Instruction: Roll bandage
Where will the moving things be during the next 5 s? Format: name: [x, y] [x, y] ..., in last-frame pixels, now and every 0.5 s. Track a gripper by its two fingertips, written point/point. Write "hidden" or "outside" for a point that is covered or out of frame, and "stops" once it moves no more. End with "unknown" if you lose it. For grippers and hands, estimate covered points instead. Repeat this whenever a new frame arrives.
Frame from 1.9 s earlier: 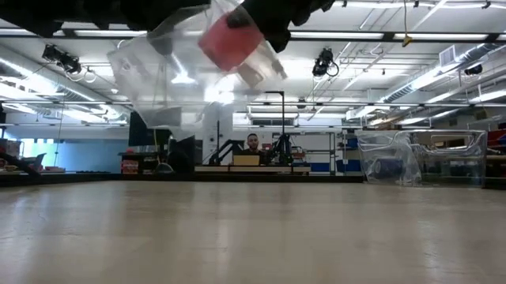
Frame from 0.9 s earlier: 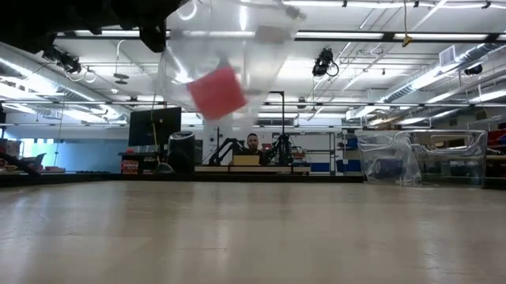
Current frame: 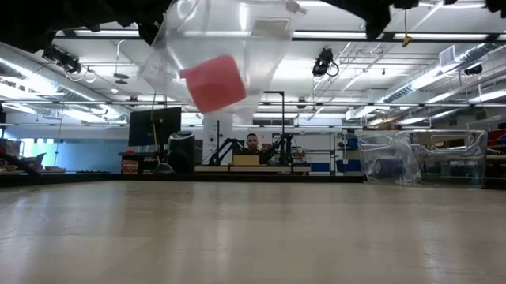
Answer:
red bandage roll: [215, 84] [206, 87] [208, 83] [208, 80] [216, 74] [224, 70] [224, 66] [227, 60] [262, 61] [276, 80] [276, 97]
clear zip bag with white label: [221, 54] [215, 55] [214, 53] [212, 48] [214, 44] [216, 43] [220, 38] [223, 33] [245, 40] [256, 54] [258, 64]
robot's left gripper: outside outside outside outside outside outside outside outside outside outside [197, 7]/[197, 7]
robot's right gripper: outside [321, 16]/[319, 32] outside/[304, 11] outside outside/[306, 4] outside/[288, 12] outside/[299, 3] outside outside outside outside

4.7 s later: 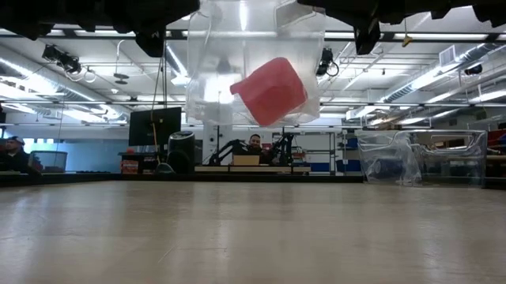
red bandage roll: [271, 92] [279, 101] [286, 110] [273, 104] [269, 101] [270, 102] [276, 102] [301, 102] [318, 105] [313, 113] [303, 117]
clear zip bag with white label: [255, 60] [260, 67] [266, 74] [244, 70] [235, 69] [235, 70] [240, 74] [266, 88] [285, 91] [289, 89] [290, 87]
robot's left gripper: [198, 2]/[198, 2] [202, 13]/[202, 12] [212, 23]/[211, 13] outside outside outside outside [267, 15]/[267, 14] [258, 28]/[258, 27] [239, 52]/[239, 51] [225, 66]/[225, 65]
robot's right gripper: outside outside [300, 19]/[300, 19] [272, 18]/[272, 18] [269, 9]/[269, 9] [268, 6]/[268, 6] [268, 7]/[268, 7] [271, 14]/[271, 14] [272, 16]/[272, 16] [272, 16]/[272, 16] [277, 6]/[277, 6]

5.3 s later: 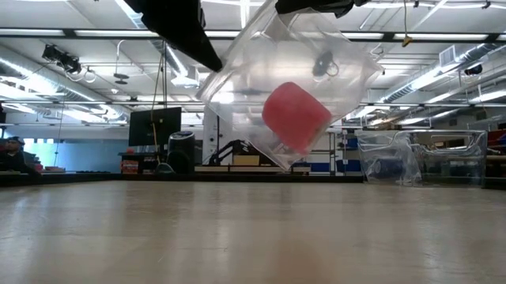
red bandage roll: [296, 117] [292, 115] [287, 115] [282, 114] [270, 118] [240, 99] [224, 95] [222, 101] [229, 97] [247, 80] [271, 88]
clear zip bag with white label: [289, 85] [287, 81] [281, 79] [276, 78] [264, 76] [242, 63] [227, 61] [221, 64] [228, 61] [248, 50] [273, 66]
clear plastic bin: [421, 159] [421, 159] [421, 159] [421, 159] [421, 159] [421, 159] [421, 159] [380, 155] [326, 153] [302, 156] [302, 156]
bagged blue bandage roll: [389, 163] [389, 163] [389, 163] [389, 163] [389, 163] [389, 163] [389, 163] [344, 158] [289, 155] [270, 158] [270, 158]
robot's left gripper: [219, 72]/[219, 71] [199, 83]/[199, 83] [209, 60]/[208, 50] [233, 48]/[231, 36] [243, 43]/[243, 43] [222, 22]/[222, 21] [205, 27]/[205, 27] [206, 26]/[206, 26] [206, 25]/[206, 25] [230, 25]/[230, 25] [252, 48]/[252, 48]
robot's right gripper: [279, 1]/[279, 1] outside outside outside [287, 10]/[287, 13] [377, 95]/[375, 95] [411, 125]/[409, 121] [385, 144]/[384, 144] [324, 121]/[324, 122] [320, 88]/[318, 95] [325, 35]/[324, 42]

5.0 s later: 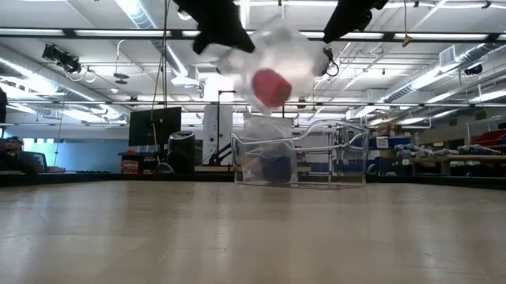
red bandage roll: [271, 88] [278, 139] [288, 165] [293, 169] stops
clear zip bag with white label: [273, 66] [282, 116] [297, 140] [304, 144] [299, 146] stops
robot's left gripper: [252, 48]/[252, 48] [272, 101]/[272, 101] [278, 104]/[281, 103] [283, 75]/[288, 72] [263, 18]/[265, 11] [227, 3]/outside [162, 16]/[161, 15] [137, 60]/[136, 59] [133, 77]/[132, 77] [137, 80]/[137, 79] [138, 81]/[137, 80]
robot's right gripper: [325, 35]/[324, 42] [332, 42]/[330, 48] [336, 44]/[334, 49] [333, 92]/[333, 92] [316, 137]/[316, 137] [284, 83]/[284, 83] [327, 56]/[327, 56] [374, 69]/[374, 69] [388, 79]/[388, 79] [396, 75]/[396, 75] [393, 77]/[393, 77]

